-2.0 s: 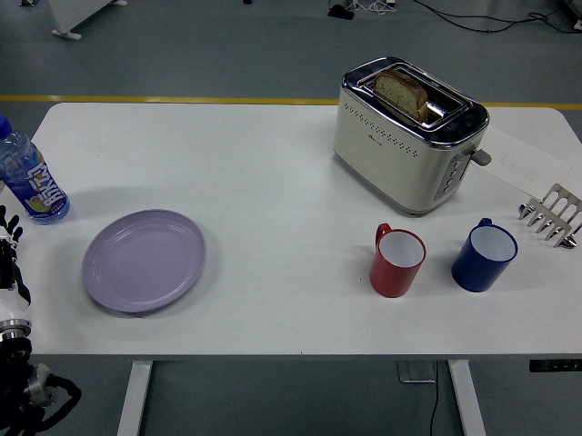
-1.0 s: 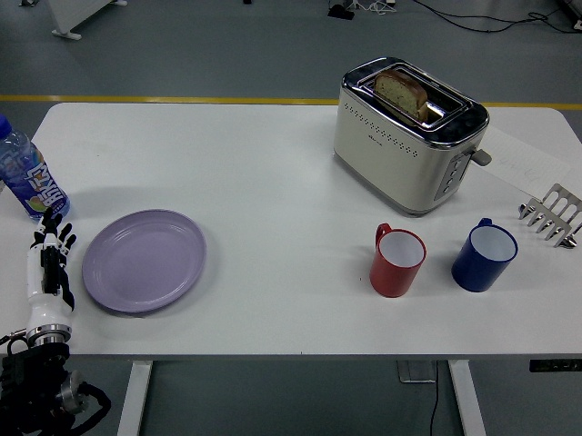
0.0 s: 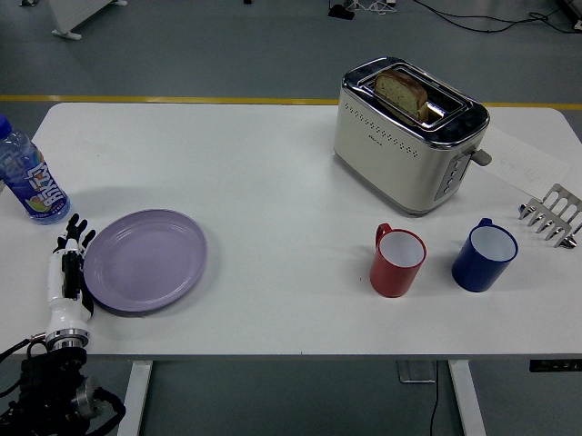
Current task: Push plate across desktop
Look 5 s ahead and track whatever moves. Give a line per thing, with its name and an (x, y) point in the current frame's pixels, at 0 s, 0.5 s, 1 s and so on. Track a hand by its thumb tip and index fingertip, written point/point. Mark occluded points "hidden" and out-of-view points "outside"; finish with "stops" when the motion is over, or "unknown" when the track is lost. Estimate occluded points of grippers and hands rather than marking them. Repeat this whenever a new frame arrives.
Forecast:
purple plate: (145, 260) (169, 253) (184, 254) (198, 257) (216, 259) (232, 262) (246, 266) (258, 270) (266, 273) (277, 279) (287, 286)
black and white robot hand: (72, 226)/(76, 214) (97, 215)/(104, 203) (115, 213)/(122, 201) (132, 213)/(140, 201) (154, 213)/(164, 202) (174, 214)/(184, 203) (189, 211)/(200, 201) (203, 211)/(215, 200) (213, 212)/(226, 202) (226, 215)/(239, 205) (238, 219)/(252, 208)

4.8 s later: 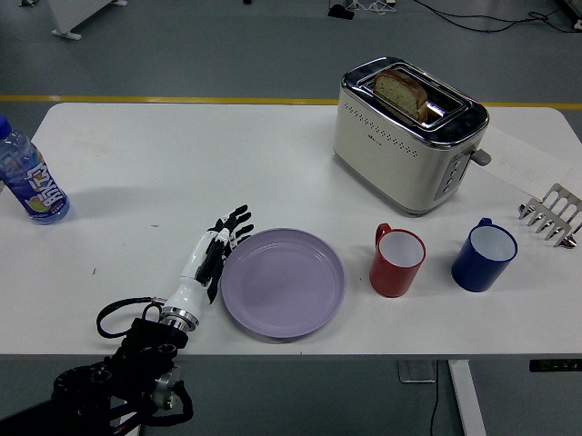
purple plate: (283, 282) (294, 292) stops
black and white robot hand: (233, 217)/(246, 206) (246, 221)/(261, 210) (214, 214)/(229, 202) (173, 206)/(188, 193) (96, 193)/(113, 182) (30, 200)/(45, 187) (0, 213)/(4, 197) (0, 222)/(0, 206) (0, 226)/(0, 210) (0, 224)/(0, 204) (0, 219)/(0, 197)

